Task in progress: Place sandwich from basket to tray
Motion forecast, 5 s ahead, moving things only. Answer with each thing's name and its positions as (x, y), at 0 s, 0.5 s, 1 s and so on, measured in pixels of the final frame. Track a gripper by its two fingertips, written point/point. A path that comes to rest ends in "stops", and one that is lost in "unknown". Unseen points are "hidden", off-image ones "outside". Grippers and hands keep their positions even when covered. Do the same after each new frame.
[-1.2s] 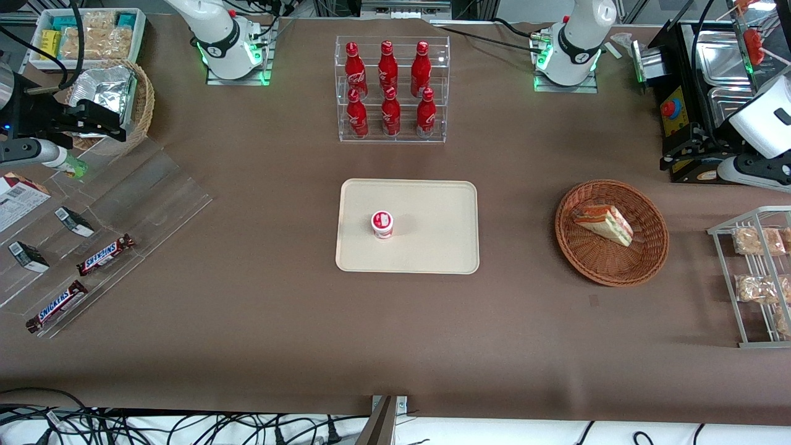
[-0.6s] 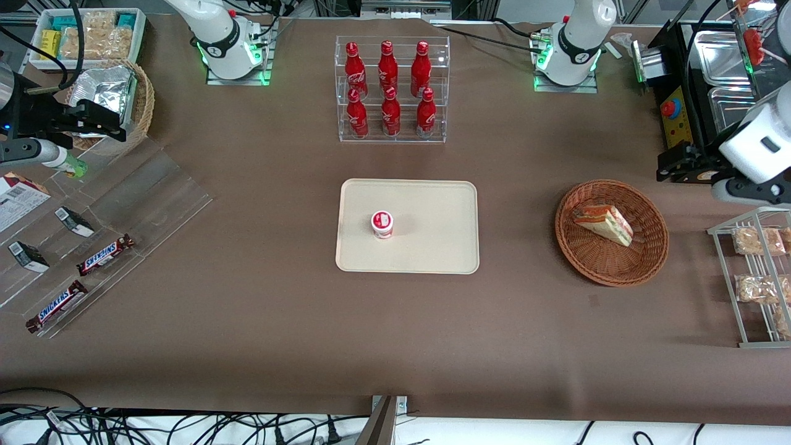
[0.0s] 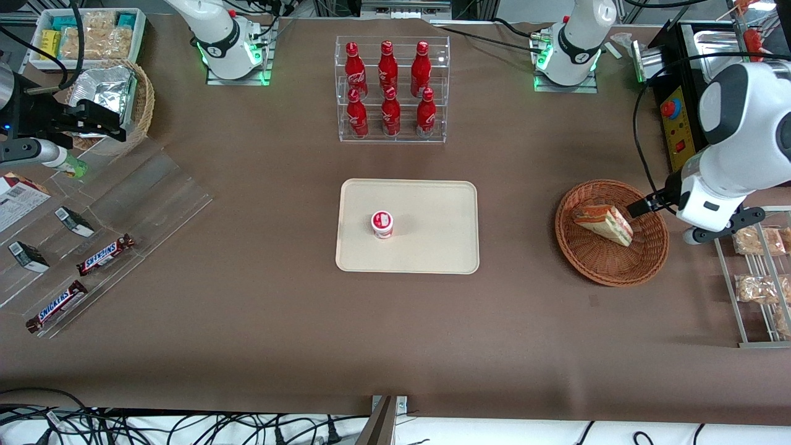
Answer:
wrapped triangular sandwich: (604, 224) (604, 224) (604, 224) (604, 224) (604, 224) (607, 223) (605, 215) (577, 203) (505, 197) (457, 206) (443, 213)
gripper: (633, 212)/(671, 197) (616, 225)/(642, 201) (613, 230)/(633, 205) (604, 234)/(620, 209) (600, 234)/(618, 210) (604, 228)/(612, 218) (624, 215)/(630, 209) (576, 199)/(584, 196) (495, 183)/(503, 183) (444, 192)/(451, 194) (439, 208)/(446, 209)

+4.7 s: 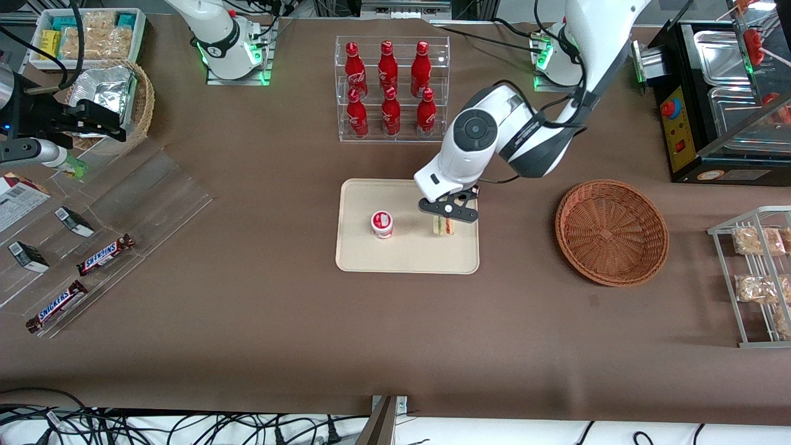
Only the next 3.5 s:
gripper: (441, 198)/(448, 200) (438, 210)/(444, 211) (435, 211)/(446, 212) (441, 224)/(477, 222) (521, 229)/(563, 214) (585, 213)/(628, 198) (651, 200)/(697, 192) (663, 183)/(714, 185)

